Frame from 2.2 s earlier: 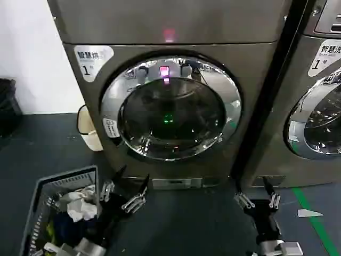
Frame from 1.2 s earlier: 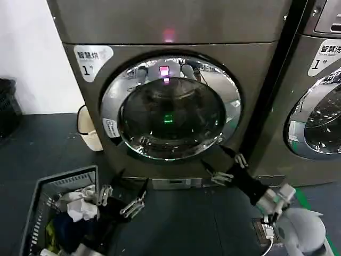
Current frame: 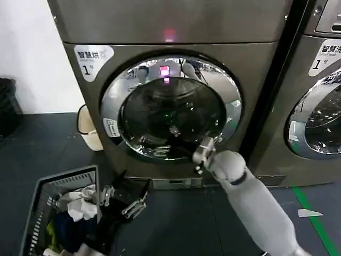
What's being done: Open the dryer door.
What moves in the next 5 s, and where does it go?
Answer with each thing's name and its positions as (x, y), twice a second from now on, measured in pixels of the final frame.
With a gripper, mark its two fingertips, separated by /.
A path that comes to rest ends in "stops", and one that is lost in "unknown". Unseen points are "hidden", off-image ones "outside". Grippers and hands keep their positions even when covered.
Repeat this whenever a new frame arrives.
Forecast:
round chrome and glass dryer door: (171, 108) (171, 108) (171, 108) (171, 108) (170, 111) (169, 114) (167, 122) (169, 133) (176, 146) (187, 155) (200, 161)
left gripper: (127, 170)/(151, 179) (127, 169)/(152, 178) (128, 168)/(151, 178) (126, 169)/(150, 177) (102, 163)/(127, 170) (72, 155)/(97, 161) (47, 142)/(74, 146) (54, 138)/(80, 143) (77, 137)/(100, 145) (108, 144)/(127, 155) (138, 154)/(156, 169)
right gripper: (144, 146)/(161, 123) (119, 146)/(137, 123) (111, 147)/(127, 124) (102, 144)/(120, 121) (99, 151)/(117, 125) (97, 162)/(116, 131) (105, 185)/(118, 149) (121, 213)/(124, 172) (145, 238)/(140, 196) (190, 228)/(189, 194) (246, 197)/(258, 173)

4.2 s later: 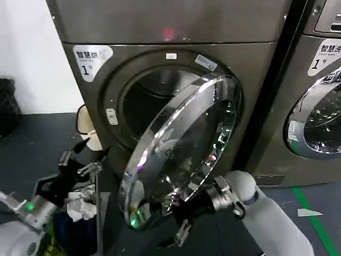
round chrome and glass dryer door: (180, 151) (193, 157) (205, 163) (226, 171) (278, 176) (298, 171) (306, 161) (310, 150) (311, 146) stops
left gripper: (90, 138)/(110, 147) (120, 148)/(139, 160) (151, 158)/(167, 174) (181, 168)/(196, 188) (223, 186)/(237, 211) (258, 191)/(274, 218) (282, 179)/(298, 204) (292, 163)/(309, 186) (281, 151)/(298, 173) (248, 147)/(264, 167) (207, 148)/(221, 169)
right gripper: (157, 247)/(148, 206) (213, 216)/(217, 185) (269, 184)/(286, 165) (336, 157)/(340, 148) outside outside outside outside outside outside outside

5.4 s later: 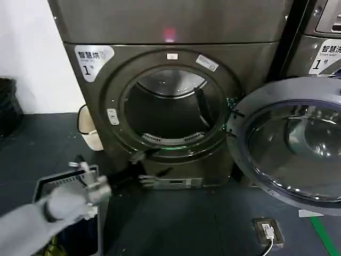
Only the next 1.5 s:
left gripper: (161, 149)/(173, 169) (119, 166)/(128, 185) (94, 179)/(101, 199) (69, 191)/(74, 213)

